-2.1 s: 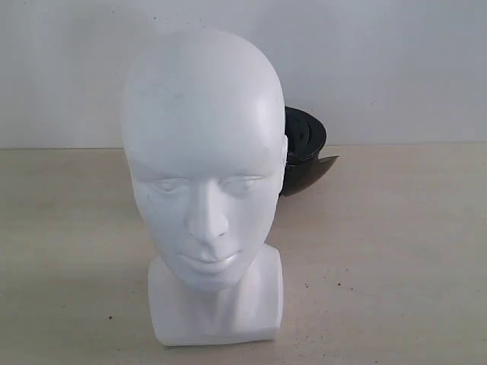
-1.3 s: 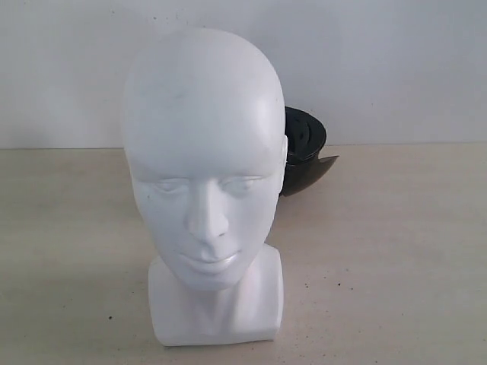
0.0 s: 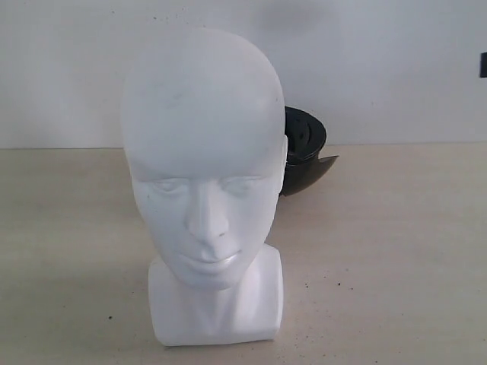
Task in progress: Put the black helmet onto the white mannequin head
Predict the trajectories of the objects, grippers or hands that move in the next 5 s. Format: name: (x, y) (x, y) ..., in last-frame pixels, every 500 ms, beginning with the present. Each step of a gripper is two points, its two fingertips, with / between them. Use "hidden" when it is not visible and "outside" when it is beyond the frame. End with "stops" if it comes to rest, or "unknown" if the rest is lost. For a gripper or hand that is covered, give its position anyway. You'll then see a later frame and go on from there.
black helmet with visor: (266, 152) (266, 152) (266, 152) (266, 152) (266, 152) (267, 152) (269, 153) (275, 155) (299, 162) (329, 178) (364, 212)
robot's right gripper: (478, 29)/(479, 29) (333, 34)/(333, 34) (290, 83)/(325, 87) (296, 107)/(329, 120) (260, 96)/(291, 100) (257, 109)/(286, 111) (263, 109)/(279, 109) (273, 112)/(289, 113) (301, 101)/(319, 102) (340, 117)/(360, 116) (392, 170)/(418, 171)

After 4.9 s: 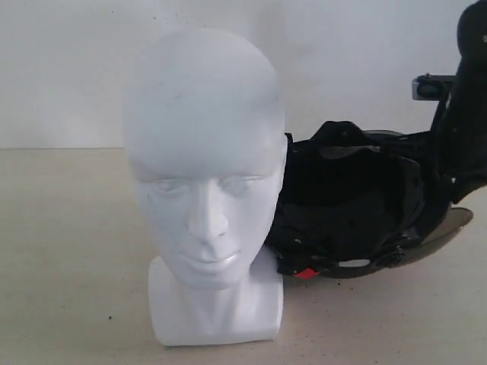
black helmet with visor: (359, 204) (382, 244) (388, 253) (389, 254) (395, 258) (408, 265) (411, 269) (411, 270) (410, 273) (409, 271) (409, 269)
robot's right gripper: (382, 158)/(406, 158) (439, 222)/(469, 228) (442, 215)/(471, 221) (422, 204)/(468, 216) (428, 190)/(484, 204) (472, 180)/outside (392, 251)/(400, 194) (452, 329)/(449, 262) (460, 333)/(450, 266) (411, 334)/(402, 272) (380, 335)/(376, 276)

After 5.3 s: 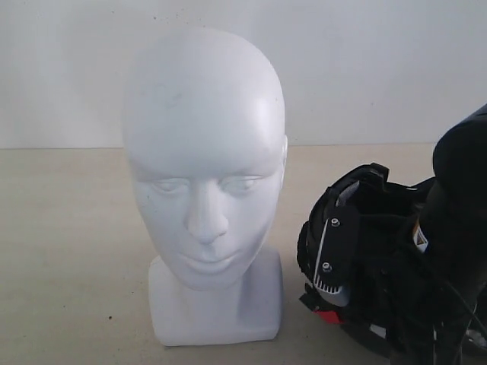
black helmet with visor: (409, 268) (409, 268) (409, 269) (412, 263) (430, 173) (451, 87) (472, 0) hidden hidden hidden hidden
robot's right gripper: (375, 337)/(372, 279) (373, 341)/(372, 283) (370, 341)/(370, 284) (383, 318)/(384, 291) (367, 228)/(376, 203) (348, 88)/(370, 67) outside outside outside outside outside

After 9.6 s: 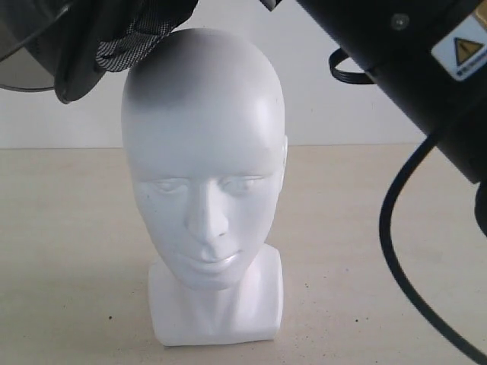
black helmet with visor: (80, 0) (67, 6) (55, 13) (58, 17) (73, 20) (88, 23) (91, 17) (120, 32) (139, 44) (146, 50) (150, 59)

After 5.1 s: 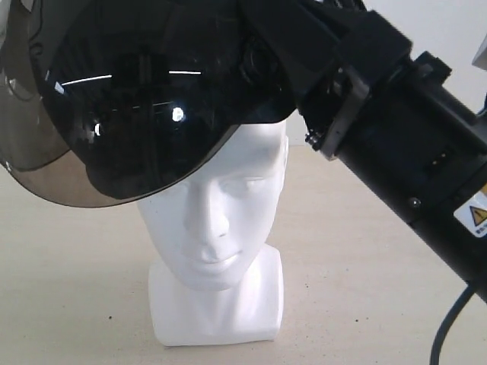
black helmet with visor: (151, 61) (174, 131) (176, 130) (179, 127) (181, 125) stops
robot's right gripper: outside/(237, 0) (280, 48)/(280, 48) (319, 66)/(320, 66) (410, 37)/(410, 37) (328, 149)/(333, 150) (330, 127)/(355, 137) (328, 84)/(365, 107) (302, 95)/(343, 115) (297, 78)/(340, 101) (288, 105)/(331, 124) (264, 100)/(310, 119)

